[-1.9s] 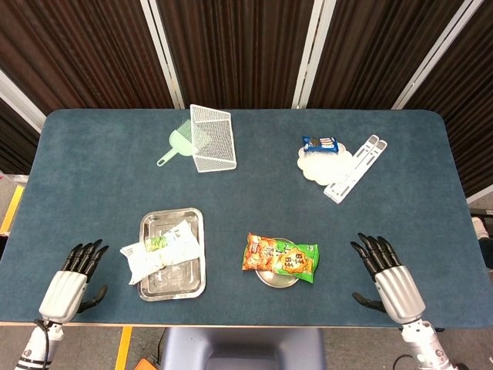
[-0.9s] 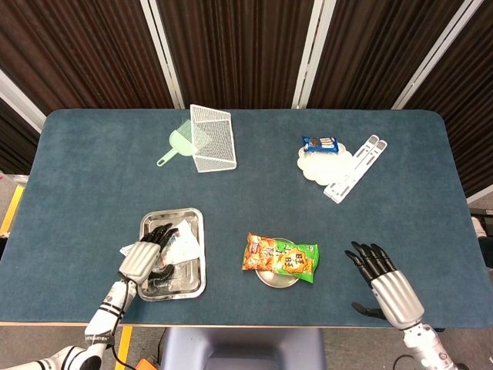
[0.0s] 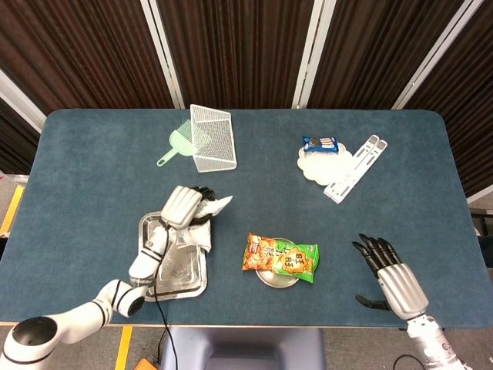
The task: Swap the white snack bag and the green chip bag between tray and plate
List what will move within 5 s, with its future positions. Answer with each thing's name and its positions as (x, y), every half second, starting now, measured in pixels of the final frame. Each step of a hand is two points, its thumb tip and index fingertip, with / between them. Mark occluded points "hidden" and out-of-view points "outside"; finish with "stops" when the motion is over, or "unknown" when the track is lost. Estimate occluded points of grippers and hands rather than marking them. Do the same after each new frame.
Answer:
white snack bag: (200, 220) (253, 208) (255, 210) stops
green and orange chip bag: (280, 257) (280, 257) (280, 257) (280, 257) (280, 257) (277, 261) (252, 275) (235, 288) (240, 292) (243, 295) (243, 295)
left robot hand: (209, 217)/(214, 197) (260, 206)/(274, 179) (246, 210)/(261, 175) (187, 242)/(198, 206) (123, 277)/(129, 238) (110, 276)/(115, 236) (107, 274)/(110, 234) (105, 273)/(106, 231) (104, 272)/(106, 231) stops
right robot hand: (357, 297)/(353, 243) (354, 293)/(349, 240) (345, 295)/(340, 242) (321, 290)/(314, 238) (289, 279)/(282, 237) (281, 272)/(278, 244) (257, 284)/(251, 259) (249, 289)/(238, 254) (268, 261)/(254, 211) (261, 225)/(252, 179) (253, 222)/(246, 190)

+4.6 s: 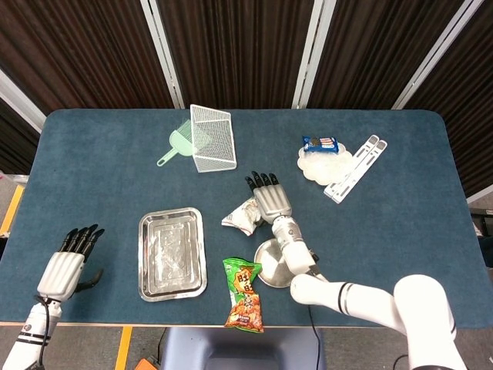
white snack bag: (254, 210) (257, 212) (273, 228) (283, 250) (288, 257) (293, 255) stops
green and orange chip bag: (243, 295) (243, 295) (243, 295) (245, 295) (245, 296) (243, 296) (243, 296) (245, 295) (243, 295) (233, 301) (221, 280)
left robot hand: (102, 270)/(104, 230) (102, 270)/(104, 230) (104, 272)/(107, 232) (104, 273)/(106, 233) (110, 279)/(114, 238) (131, 291)/(142, 251) (189, 314)/(217, 282) (228, 322)/(262, 299) (233, 316)/(262, 296) (232, 316)/(249, 299) (220, 290)/(233, 271)
right robot hand: (256, 223)/(246, 178) (252, 222)/(245, 193) (266, 236)/(258, 214) (278, 258)/(268, 236) (288, 264)/(276, 229) (317, 266)/(308, 213) (373, 281)/(380, 225) (379, 286)/(385, 229) (374, 290)/(375, 233) stops

